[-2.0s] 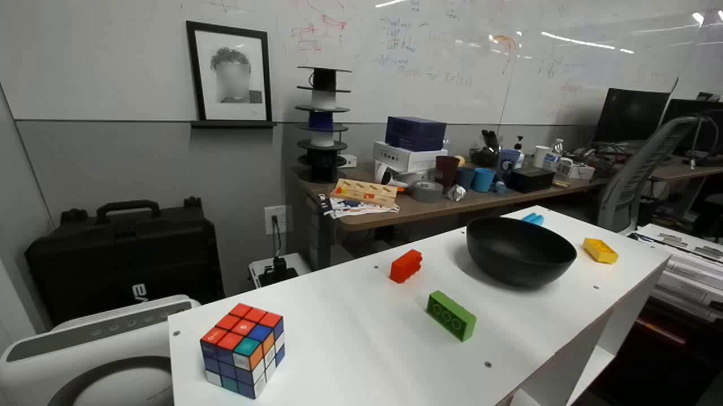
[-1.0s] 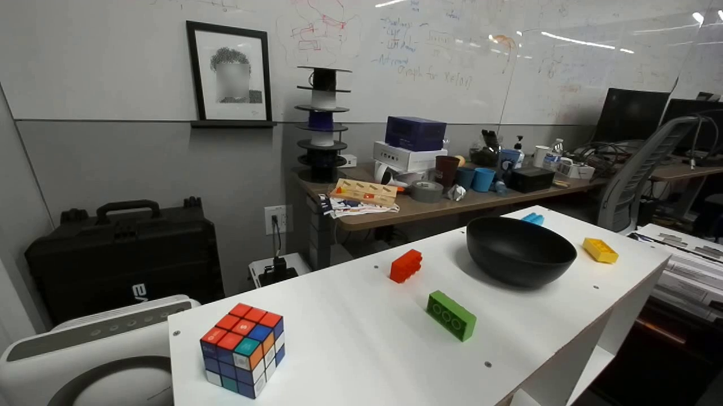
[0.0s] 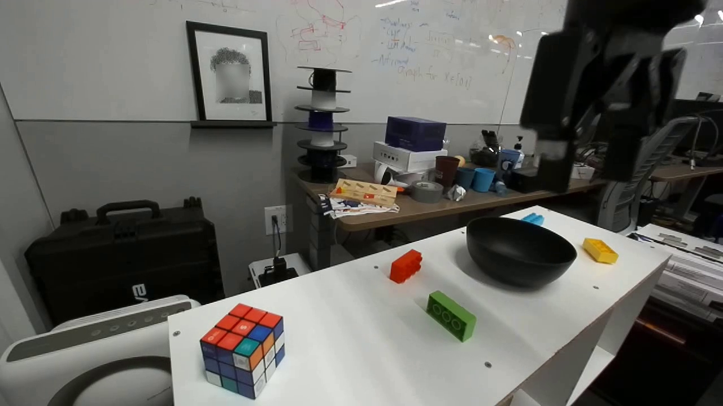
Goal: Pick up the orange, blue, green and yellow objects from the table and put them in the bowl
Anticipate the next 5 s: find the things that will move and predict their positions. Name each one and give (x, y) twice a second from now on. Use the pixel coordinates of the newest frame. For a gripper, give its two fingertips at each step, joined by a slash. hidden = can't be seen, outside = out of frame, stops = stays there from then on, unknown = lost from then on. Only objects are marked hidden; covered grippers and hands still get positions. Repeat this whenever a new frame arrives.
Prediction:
green toy brick: (451, 316) (451, 316) (451, 316) (448, 316) (432, 316) (446, 253) (525, 189) (532, 240) (519, 253) stops
gripper: (613, 179)/(555, 190) (523, 260)/(474, 283) (503, 296)/(456, 318) (458, 302)/(427, 316) (434, 298)/(420, 304) (449, 238)/(434, 240) (531, 180)/(516, 179) (542, 228)/(527, 228) (511, 210)/(468, 211) (460, 197)/(399, 182) (454, 244)/(401, 224)

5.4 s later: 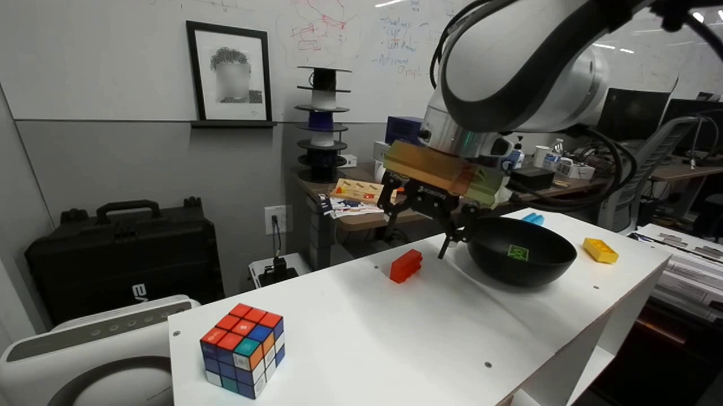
orange toy brick: (406, 266) (410, 267) (416, 248) (483, 216) (508, 211) (501, 244) (501, 252) stops
gripper: (439, 255)/(391, 236) (428, 274)/(403, 265) (416, 261)/(402, 256) (492, 221)/(475, 216) (522, 217)/(507, 210) (525, 224)/(481, 205) (581, 213)/(524, 193) (639, 221)/(578, 206) (652, 242)/(593, 228) (658, 242)/(603, 229) (625, 248)/(575, 236)

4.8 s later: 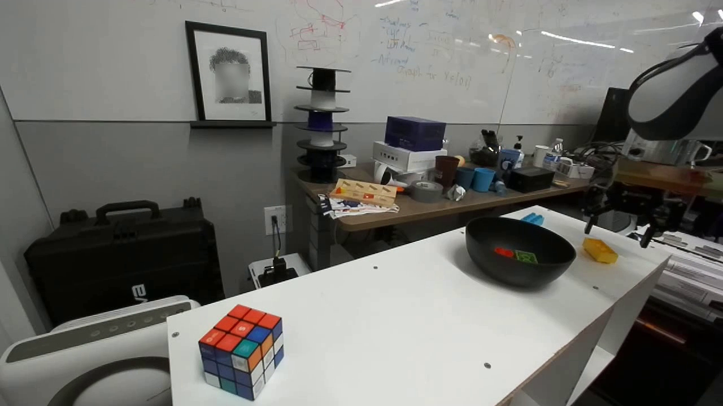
yellow toy brick: (600, 250) (596, 250) (591, 250) (605, 211) (582, 216) (550, 231) (518, 247) (512, 250) (509, 251) stops
gripper: (641, 246)/(589, 234) (605, 254)/(562, 244) (599, 259)/(579, 255) (612, 226)/(590, 222) (580, 174)/(557, 169) (551, 218)/(528, 214) (521, 219)/(485, 213) (515, 186)/(450, 174) (572, 155)/(516, 138) (603, 184)/(558, 163) (574, 205)/(536, 185)

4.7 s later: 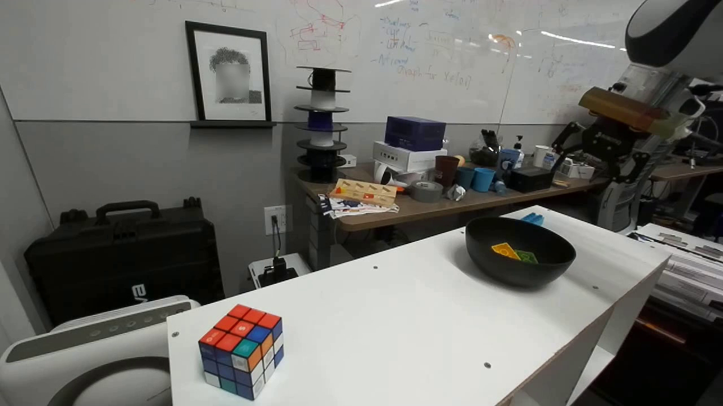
blue toy brick: (532, 221) (532, 221) (532, 221) (533, 221) (533, 219) (522, 206) (518, 204) (560, 245) (609, 243) (647, 238) (632, 226)
gripper: (598, 195)/(556, 174) (561, 207)/(525, 187) (553, 224)/(515, 206) (557, 232)/(520, 216) (542, 232)/(523, 225) (529, 212)/(513, 207) (524, 211)/(503, 206) (580, 258)/(552, 254) (635, 262)/(605, 255) (662, 254)/(632, 245) (650, 249)/(621, 239)

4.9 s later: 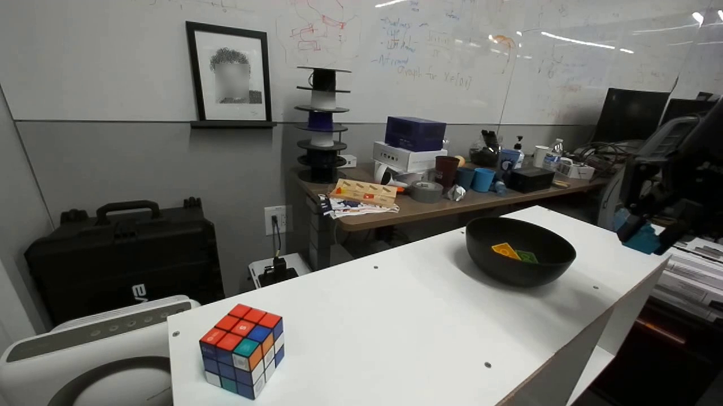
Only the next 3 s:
blue toy brick: (637, 232) (599, 188) (577, 191) (556, 197) (537, 206) (529, 225) (521, 244)
gripper: (651, 249)/(623, 239) (617, 214)/(592, 203) (546, 145)/(527, 136) (527, 184)/(506, 177) (551, 214)/(524, 209) (554, 190)/(496, 177) (634, 127)/(557, 117)

